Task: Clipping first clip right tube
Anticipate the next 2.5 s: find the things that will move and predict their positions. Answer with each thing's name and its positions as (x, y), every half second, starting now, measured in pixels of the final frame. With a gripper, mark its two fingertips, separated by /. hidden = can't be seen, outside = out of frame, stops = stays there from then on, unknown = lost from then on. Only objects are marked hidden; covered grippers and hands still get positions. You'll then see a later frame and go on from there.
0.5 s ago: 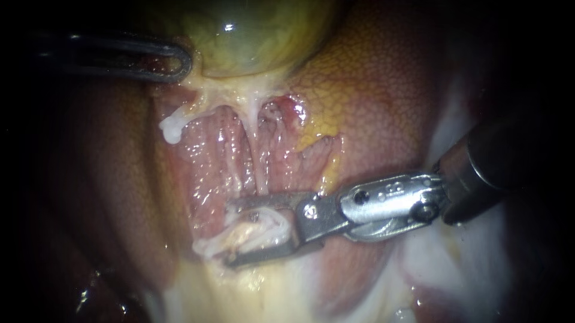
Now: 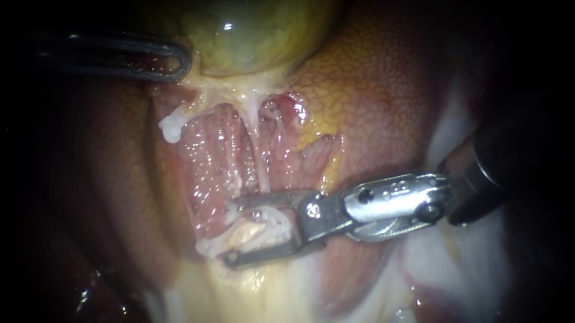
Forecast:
white surgical clip: (263, 230) (295, 216) (307, 205) (298, 213) (289, 220) (279, 228)
right gripper: (229, 205)/(227, 263) (261, 191)/(263, 256) (274, 186)/(279, 241) (261, 195)/(270, 251) (248, 204)/(262, 260) (235, 214)/(253, 270)

